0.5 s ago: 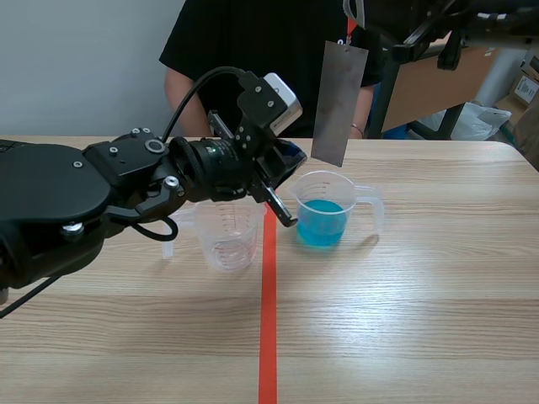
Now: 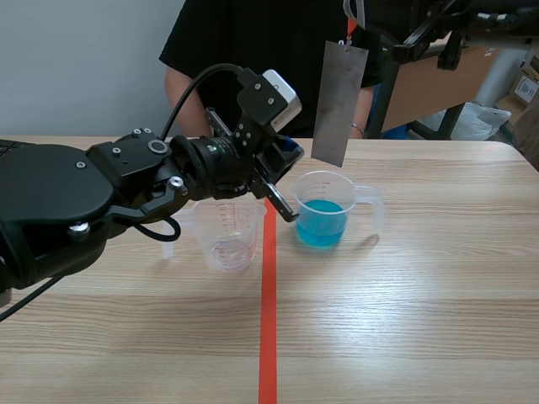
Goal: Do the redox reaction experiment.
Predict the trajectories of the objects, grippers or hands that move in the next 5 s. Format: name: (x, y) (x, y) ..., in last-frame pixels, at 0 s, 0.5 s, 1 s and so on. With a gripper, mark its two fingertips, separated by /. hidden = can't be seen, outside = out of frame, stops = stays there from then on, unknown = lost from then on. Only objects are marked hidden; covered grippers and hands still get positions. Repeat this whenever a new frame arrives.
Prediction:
metal strip with red tape tab: (340, 98) (340, 98) (340, 98) (340, 98) (340, 98) (332, 98) (310, 95) (288, 93) (238, 104) (195, 123) (206, 132)
robot's left gripper: (299, 153)/(299, 153) (291, 160)/(291, 160) (292, 161)/(292, 161) (290, 159)/(290, 159) (191, 175)/(191, 175) (43, 309)/(43, 309) outside outside outside outside outside
robot's right gripper: outside outside outside outside outside outside outside outside (220, 0)/outside (179, 28)/(181, 26) (186, 44)/(188, 43)

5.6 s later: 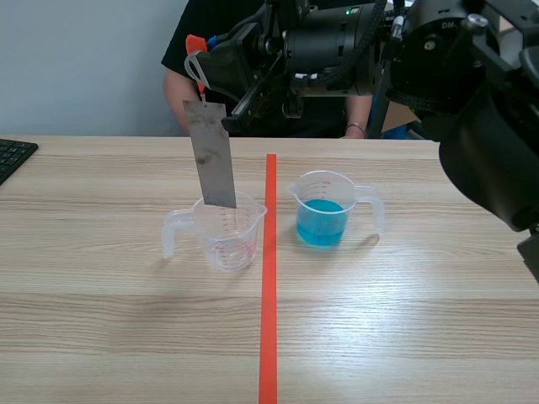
metal strip with red tape tab: (211, 146) (213, 166) (220, 186) (219, 201) (216, 214) (212, 232) stops
robot's left gripper: outside outside outside outside outside outside outside outside outside/(52, 249) outside/(80, 205) (46, 179)/(119, 235)
robot's right gripper: (198, 61)/(199, 60) (202, 87)/(203, 85) (204, 133)/(205, 132) (205, 142)/(206, 140) (201, 147)/(206, 140) (123, 206)/(167, 146) (122, 147)/(174, 83) (271, 145)/(323, 96) (367, 192)/(427, 141) (373, 237)/(444, 178) (374, 252)/(443, 191)

